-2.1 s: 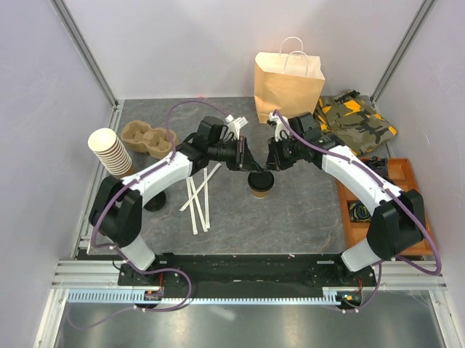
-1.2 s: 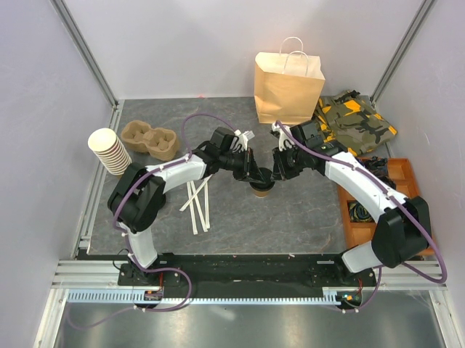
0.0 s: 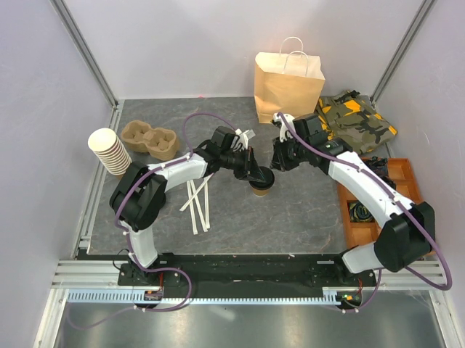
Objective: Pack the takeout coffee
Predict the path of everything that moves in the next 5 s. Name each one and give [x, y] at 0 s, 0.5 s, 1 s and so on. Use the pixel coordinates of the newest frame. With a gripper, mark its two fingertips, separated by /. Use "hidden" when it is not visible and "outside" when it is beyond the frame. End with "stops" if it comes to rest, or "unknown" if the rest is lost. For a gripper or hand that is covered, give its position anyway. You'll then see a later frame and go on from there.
coffee cup with black lid: [262, 181] [261, 181] [260, 181] [260, 181] [260, 181] [260, 181] [260, 181] [260, 181] [260, 181] [257, 179] [249, 172]
robot's left gripper: [265, 181]/[265, 181] [264, 180]/[264, 180] [265, 180]/[265, 180] [262, 171]/[263, 171] [260, 178]/[261, 177] [258, 179]/[259, 179] [256, 172]/[260, 171] [232, 155]/[242, 158] [215, 147]/[225, 150] [209, 144]/[219, 145] [206, 143]/[215, 143]
robot's right gripper: [271, 167]/[272, 166] [270, 183]/[272, 182] [266, 172]/[268, 171] [262, 168]/[264, 168] [258, 175]/[260, 175] [260, 177]/[261, 177] [258, 165]/[260, 165] [272, 165]/[283, 162] [272, 200]/[288, 192] [260, 196]/[273, 187] [250, 185]/[261, 177]

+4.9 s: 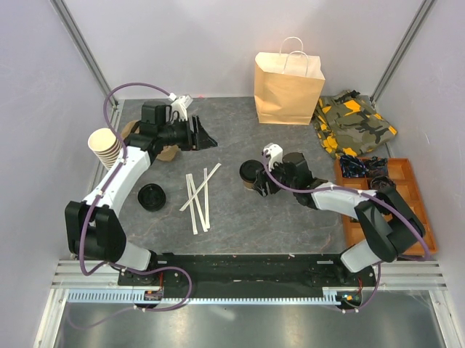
coffee cup with black lid: [252, 175] [237, 163] [219, 156] [207, 153] stops
robot's left gripper: [207, 144]/[216, 144] [200, 143]/[209, 142] [195, 141]/[204, 140] [195, 143]/[204, 141] [188, 127]/[199, 128] [167, 117]/[177, 121] [166, 142]/[173, 145] [169, 146]/[177, 149] [170, 144]/[173, 145] [171, 144]/[171, 144] [170, 137]/[170, 137]
robot's right gripper: [252, 187]/[263, 178] [239, 175]/[249, 167] [221, 171]/[230, 162] [209, 168]/[219, 160] [211, 161]/[224, 151] [230, 141]/[245, 129] [241, 156]/[257, 146] stops

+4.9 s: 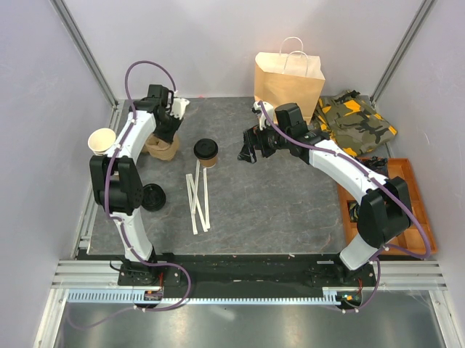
single pulp cup carrier: [149, 136] [149, 131] [149, 124] [152, 129] stops
robot's left gripper: [171, 142]/[171, 142] [170, 130]/[170, 130] [167, 119]/[167, 119] [173, 125]/[173, 125] [176, 133]/[176, 133] [176, 128]/[176, 128] stops
robot's right gripper: [239, 157]/[255, 148] [239, 157]/[255, 148] [239, 158]/[255, 148] [239, 158]/[254, 148] [238, 158]/[253, 149] [205, 126]/[218, 127] [183, 133]/[195, 137] [179, 129]/[189, 132] [177, 130]/[186, 134] stops

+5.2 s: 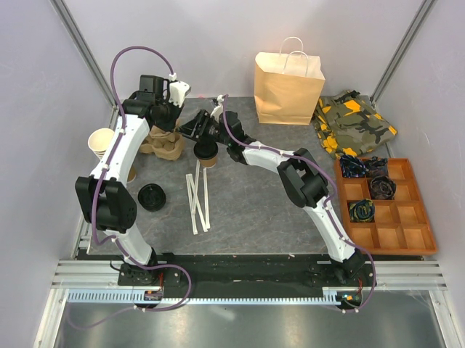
single pulp cup carrier: [153, 129] [152, 129] [152, 129] [152, 129] [152, 129] [152, 127] [153, 130] [153, 131] [152, 128] [150, 123] [149, 117]
robot's left gripper: [175, 126]/[175, 126] [174, 126]/[174, 126] [174, 126]/[174, 126] [174, 126]/[174, 126] [175, 126]/[175, 126] [174, 123]/[175, 124] [168, 125]/[178, 131] [170, 129]/[173, 131] [169, 126]/[169, 126] [167, 118]/[167, 118] [165, 110]/[165, 110]

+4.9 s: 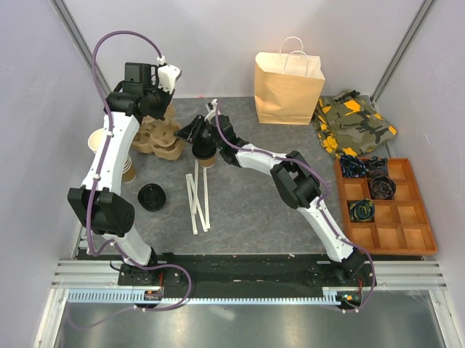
single pulp cup carrier: [149, 117] [150, 121] [152, 130] [153, 136] [153, 137] [153, 137] [152, 133] [150, 125] [149, 123] [150, 121] [152, 119]
robot's left gripper: [165, 111]/[165, 111] [169, 116]/[169, 116] [169, 131]/[175, 134] [167, 135]/[179, 142] [169, 140]/[182, 148] [177, 142]/[179, 143] [171, 134]/[171, 134] [165, 119]/[165, 119] [165, 118]/[165, 118] [168, 117]/[168, 117] [171, 113]/[171, 113]

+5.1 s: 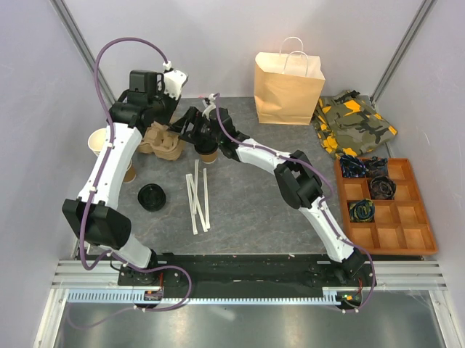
single pulp cup carrier: [153, 118] [156, 113] [190, 118] [237, 164] [248, 178] stops
brown paper bag: [288, 87] [288, 87] [288, 87] [288, 87] [288, 87] [288, 87] [288, 87] [288, 87] [288, 88] [292, 95] [302, 112]
robot's left gripper: [172, 113]/[172, 113] [175, 109]/[175, 109] [202, 128]/[202, 128] [246, 194]/[246, 194] [251, 190]/[252, 205] [246, 191]/[247, 208] [253, 191]/[252, 208] [253, 189]/[253, 207] [252, 188]/[251, 207] [246, 186]/[248, 203] [245, 186]/[248, 203]
robot's right gripper: [168, 130]/[180, 137] [173, 117]/[185, 124] [230, 97]/[241, 105] [288, 118]/[301, 124] [304, 125]/[318, 133] [322, 97]/[339, 102] [333, 64]/[351, 70] [312, 62]/[327, 65] [317, 70]/[324, 71] [322, 72]/[322, 72] [327, 84]/[327, 84]

